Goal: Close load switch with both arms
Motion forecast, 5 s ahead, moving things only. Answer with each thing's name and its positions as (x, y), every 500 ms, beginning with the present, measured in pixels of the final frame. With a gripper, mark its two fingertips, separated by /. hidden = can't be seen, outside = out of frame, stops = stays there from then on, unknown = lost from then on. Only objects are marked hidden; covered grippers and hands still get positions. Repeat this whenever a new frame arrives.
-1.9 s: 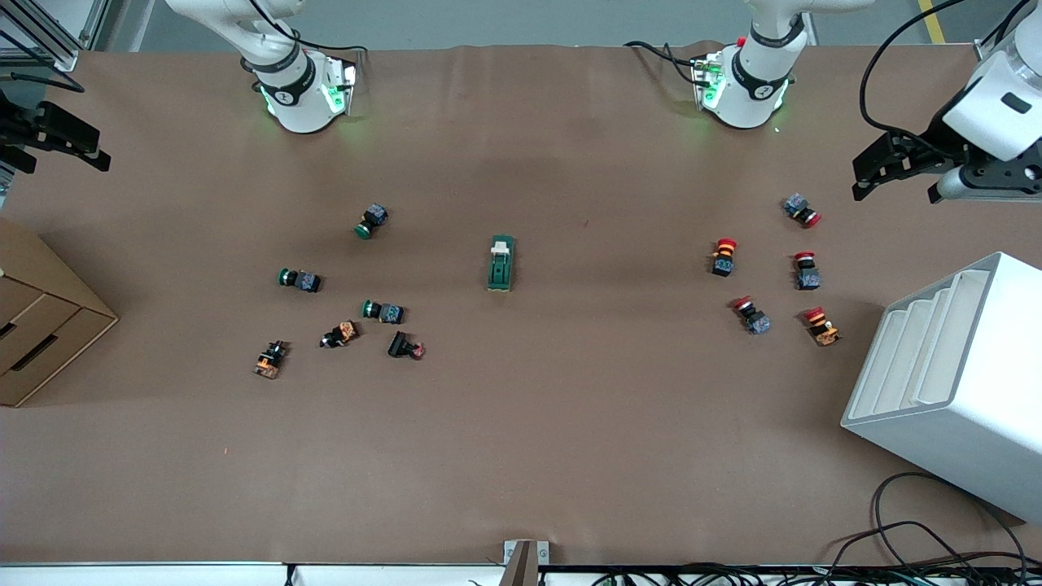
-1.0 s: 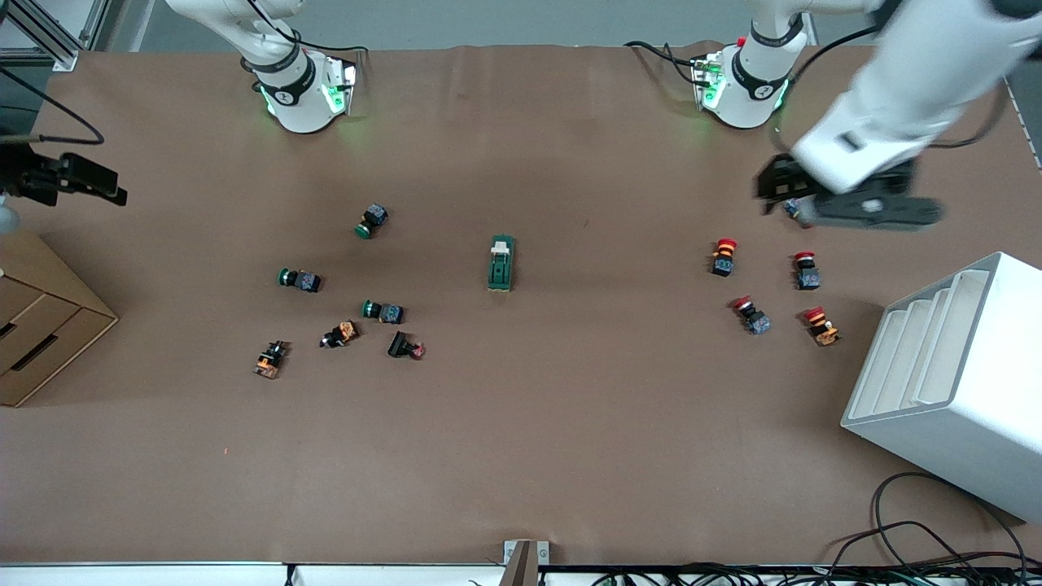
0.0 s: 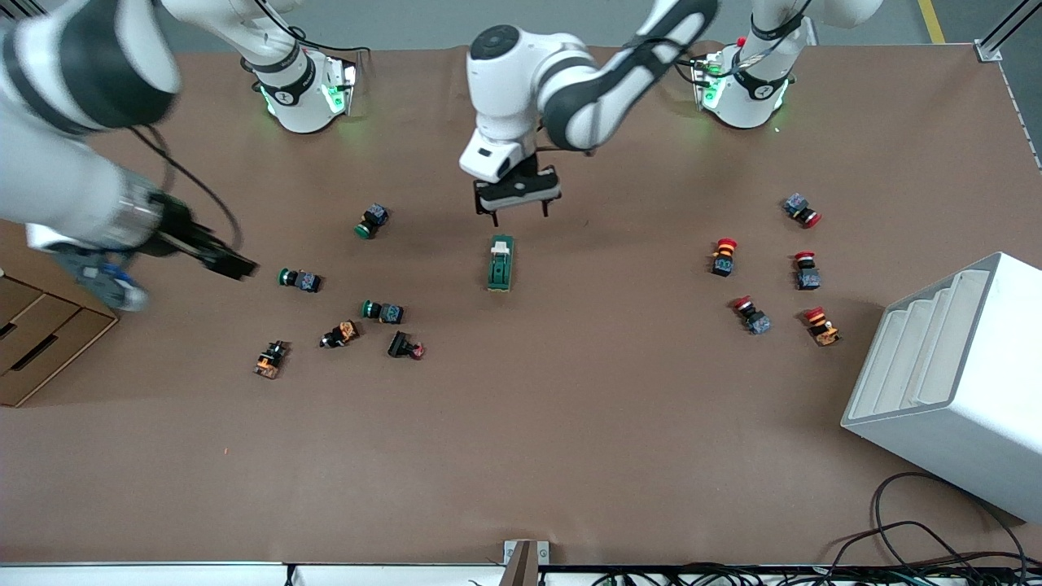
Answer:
robot's left gripper: (497, 223)/(542, 214) (471, 212)/(510, 206) (485, 218)/(524, 217) (491, 229)/(529, 230) stops
robot's right gripper: (210, 237)/(252, 268) (365, 253)/(393, 295) (464, 247)/(476, 289) (494, 230)/(503, 267) (500, 241)/(515, 273) (498, 242)/(516, 273) (499, 244)/(517, 275) (493, 264)/(508, 297) (488, 276)/(503, 310) (493, 284)/(508, 318) (489, 290)/(505, 325)

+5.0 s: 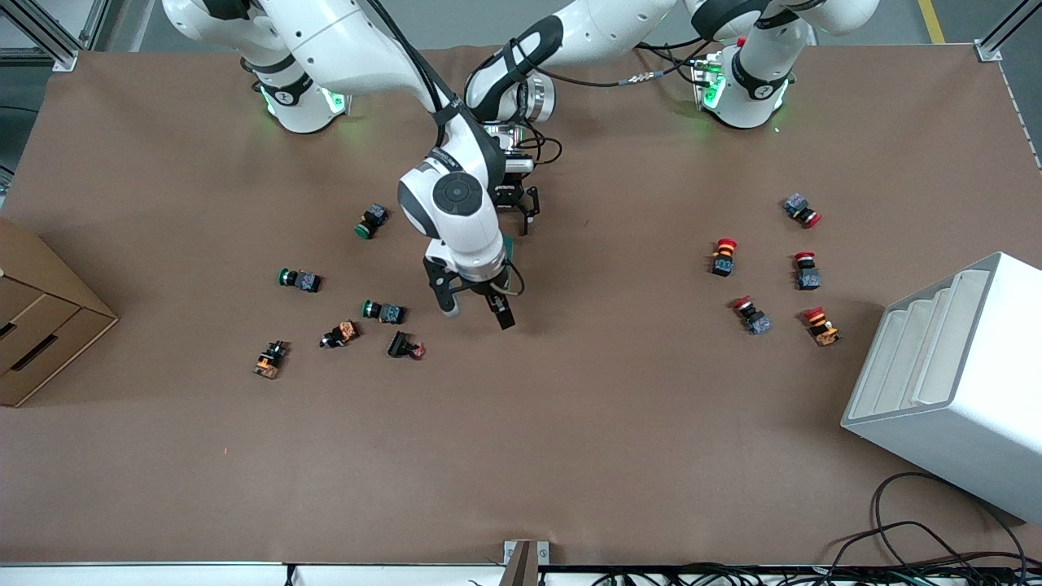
robot's left gripper: (486, 235)/(524, 235) (486, 235)/(524, 235) (486, 235)/(524, 235) (487, 239)/(526, 239) (485, 246)/(524, 241) (470, 249)/(513, 238) (546, 281)/(597, 260) (697, 290)/(757, 265) (848, 257)/(917, 243) (865, 194)/(934, 190) (850, 184)/(920, 184)
robot's right gripper: (489, 290)/(505, 325) (416, 317)/(446, 352) (252, 312)/(302, 328) (98, 291)/(159, 293) (69, 286)/(132, 289) (77, 264)/(141, 265) (49, 231)/(116, 232) (57, 200)/(126, 199) (36, 175)/(108, 175) (42, 173)/(113, 173) (43, 163)/(113, 164)

